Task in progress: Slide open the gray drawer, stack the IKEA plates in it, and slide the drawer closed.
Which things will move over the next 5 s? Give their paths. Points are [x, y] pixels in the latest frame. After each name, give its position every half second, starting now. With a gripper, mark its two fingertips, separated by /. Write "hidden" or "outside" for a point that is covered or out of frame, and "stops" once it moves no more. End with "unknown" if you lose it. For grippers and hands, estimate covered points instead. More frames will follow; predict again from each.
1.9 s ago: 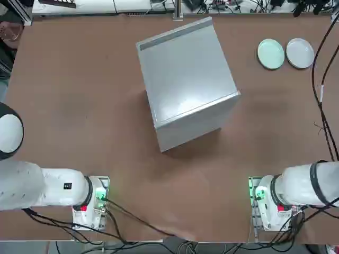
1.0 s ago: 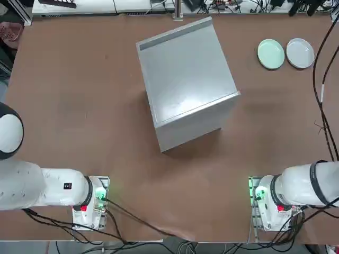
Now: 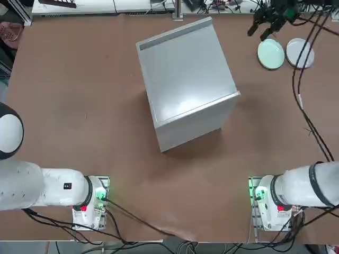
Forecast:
gray wooden drawer: hidden hidden hidden hidden hidden hidden hidden hidden hidden [213, 72] [225, 69]
right gripper: [249, 35]/[262, 40] [234, 49]/[245, 55] [229, 52]/[239, 59] [227, 56]/[236, 61] [225, 58]/[233, 64] [224, 60]/[229, 66] [224, 61]/[228, 67] [225, 62]/[228, 67] [228, 62]/[231, 66] [231, 62]/[233, 65] [244, 58]/[246, 61]

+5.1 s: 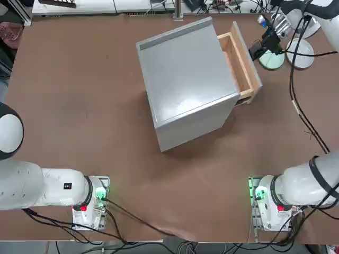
gray wooden drawer: [229, 67] [238, 64] [242, 63] stops
right gripper: [248, 57]/[249, 59] [257, 53]/[258, 56] [262, 51]/[265, 53] [271, 46]/[278, 47] [287, 38]/[299, 43] [282, 46]/[294, 54] [278, 54]/[289, 62] [276, 57]/[286, 67] [276, 60]/[283, 67] [277, 63]/[280, 67] [281, 58]/[283, 60]

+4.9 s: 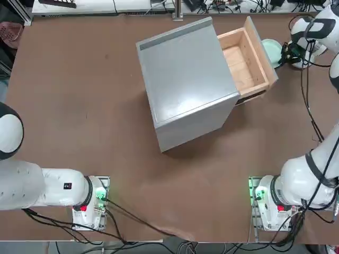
mint green plate: [271, 53] [277, 37] [291, 12] [270, 23] [244, 51] [238, 62] [235, 69] [233, 69] stops
right gripper: [279, 63]/[280, 65] [290, 42]/[292, 45] [307, 17]/[310, 20] [286, 25]/[290, 28] [261, 47]/[264, 48] [253, 57]/[256, 57] [244, 54]/[257, 52] [268, 30]/[286, 29] [296, 30]/[314, 29] [307, 43]/[323, 45] [304, 51]/[317, 57]

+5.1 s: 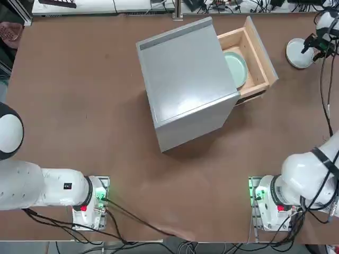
white plate: [300, 53] [300, 53] [300, 53] [300, 53] [301, 55] [301, 40] [301, 20] [282, 26] [262, 32] [246, 50] [241, 57]
right gripper: [302, 52]/[315, 60] [306, 59]/[316, 68] [304, 60]/[313, 69] [305, 63]/[310, 68] [310, 63]/[312, 67] [313, 46]/[316, 49] [316, 24]/[319, 26] [297, 26]/[300, 28] [278, 28]/[281, 29] [261, 44]/[264, 45] [268, 44]/[274, 43]

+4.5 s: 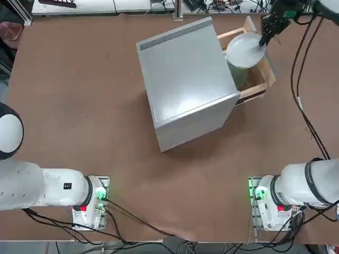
gray wooden drawer: [244, 62] [244, 62] [244, 62] [244, 62] [244, 62] [244, 62] [240, 63] [233, 66] [220, 70] [213, 72] [208, 74]
white plate: [246, 50] [241, 57] [236, 63] [231, 69] [231, 69] [231, 69] [227, 71] [220, 73] hidden hidden hidden
right gripper: [261, 44]/[264, 45] [268, 44]/[274, 43] [274, 43]/[284, 42] [281, 42]/[295, 40] [274, 42]/[282, 42] [266, 43]/[270, 44] [258, 43]/[260, 45] [248, 43]/[251, 45] [235, 49]/[237, 50] [228, 51]/[230, 53] [222, 54]/[225, 56]

